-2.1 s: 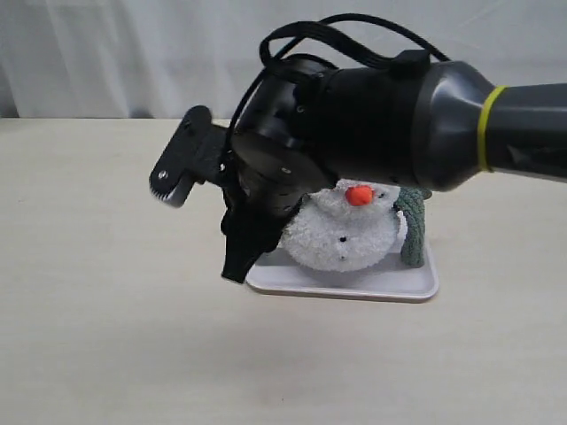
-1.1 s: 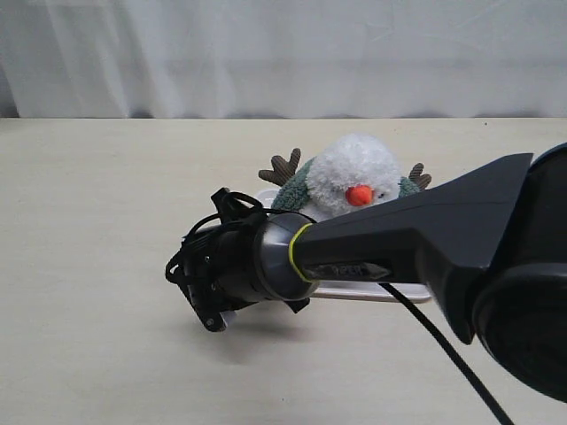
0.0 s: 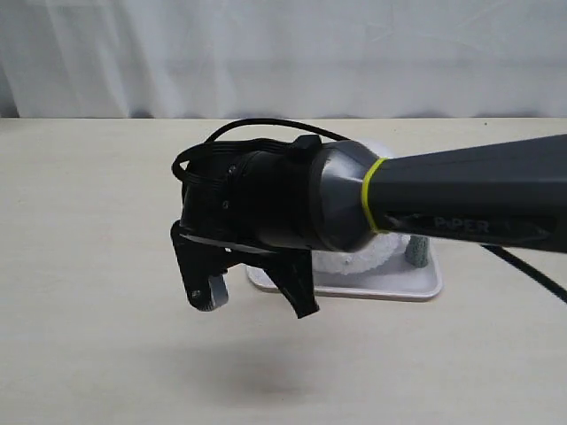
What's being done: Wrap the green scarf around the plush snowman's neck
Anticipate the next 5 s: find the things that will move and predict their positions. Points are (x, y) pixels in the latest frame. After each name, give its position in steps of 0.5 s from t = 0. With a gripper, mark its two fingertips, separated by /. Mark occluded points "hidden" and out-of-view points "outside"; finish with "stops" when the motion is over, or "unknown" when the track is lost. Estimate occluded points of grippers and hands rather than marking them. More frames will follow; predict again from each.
green scarf: (356, 227) (359, 233) (359, 233) (359, 233) (359, 233) (359, 233) (359, 233) (358, 234) (356, 237) (344, 240) (338, 241)
robot's right gripper: (289, 244)/(287, 241) (345, 282)/(343, 279) (348, 294)/(335, 252) (337, 337)/(341, 291) (360, 230)/(400, 200) (416, 232)/(457, 214) (408, 241)/(441, 219) (413, 234)/(417, 231) (406, 252)/(409, 250) (378, 280)/(381, 279) (347, 281)/(375, 275)

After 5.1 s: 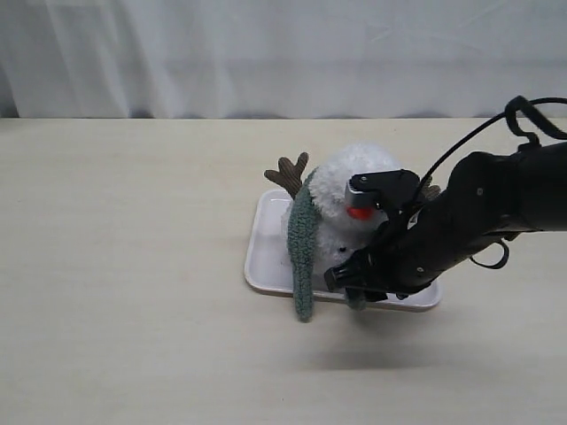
green scarf: (338, 241) (340, 241) (347, 241) (353, 241) stops
robot's right gripper: (348, 292)/(376, 286) (362, 300)/(365, 299) (360, 323)/(405, 307) (412, 229)/(419, 226) (419, 188)/(423, 187) (522, 91)/(526, 90) outside outside stops

